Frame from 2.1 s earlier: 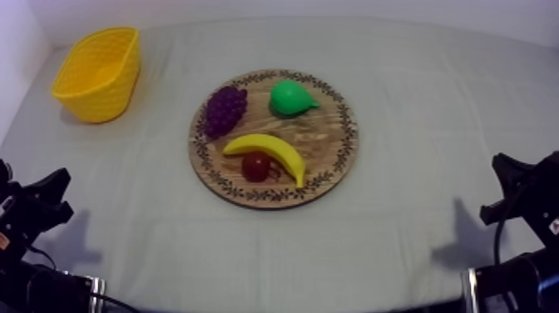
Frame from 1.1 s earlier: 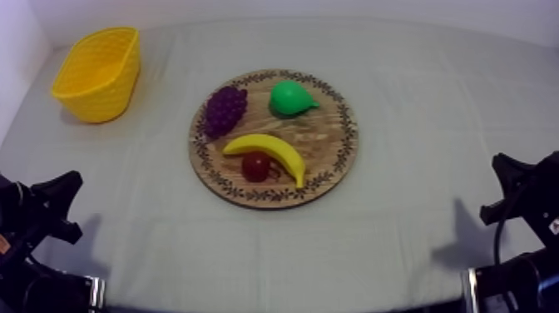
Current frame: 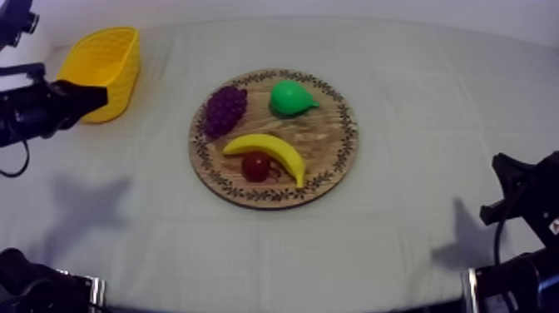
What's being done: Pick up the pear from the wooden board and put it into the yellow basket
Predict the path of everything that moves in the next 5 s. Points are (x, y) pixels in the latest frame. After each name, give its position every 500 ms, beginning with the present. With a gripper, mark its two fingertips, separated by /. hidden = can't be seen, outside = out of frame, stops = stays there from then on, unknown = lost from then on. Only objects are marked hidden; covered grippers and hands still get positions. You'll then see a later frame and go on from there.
green toy pear: (292, 99) (292, 99) (292, 99) (292, 99) (292, 99) (292, 99) (292, 99) (292, 99) (292, 99) (293, 92) (295, 85)
robot's left gripper: (106, 104)/(106, 104) (143, 60)/(143, 60) (213, 44)/(213, 44) (283, 35)/(283, 35) (274, 43)/(275, 44) (256, 38)/(262, 47) (249, 39)/(272, 70) (260, 59)/(286, 96) (277, 83)/(302, 118) (274, 90)/(299, 122) (275, 92)/(294, 114)

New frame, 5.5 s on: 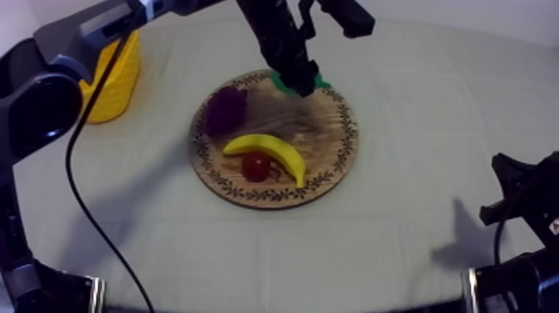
green toy pear: (296, 78) (238, 49) (180, 20) (113, 25) (75, 40) (89, 58) (87, 87) (84, 94) stops
robot's left gripper: (280, 71)/(302, 98) (240, 32)/(265, 60) (164, 23)/(190, 41) (83, 28)/(110, 36) (63, 46)/(89, 50) (79, 65)/(105, 67) (82, 79)/(116, 78) (78, 62)/(101, 62) (76, 44)/(86, 44) (74, 43)/(76, 44) (69, 85)/(69, 85)

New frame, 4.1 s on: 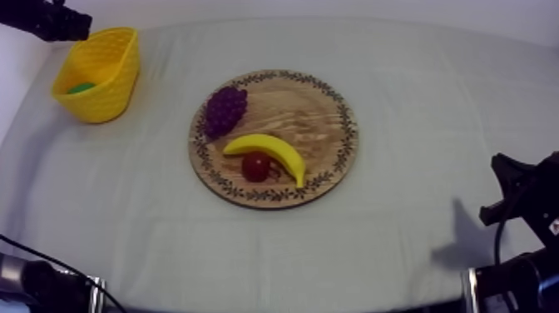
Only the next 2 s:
robot's left gripper: (77, 43)/(85, 43) (74, 47)/(76, 47) (68, 98)/(68, 98) (68, 161)/(68, 161) (63, 175)/(63, 175)

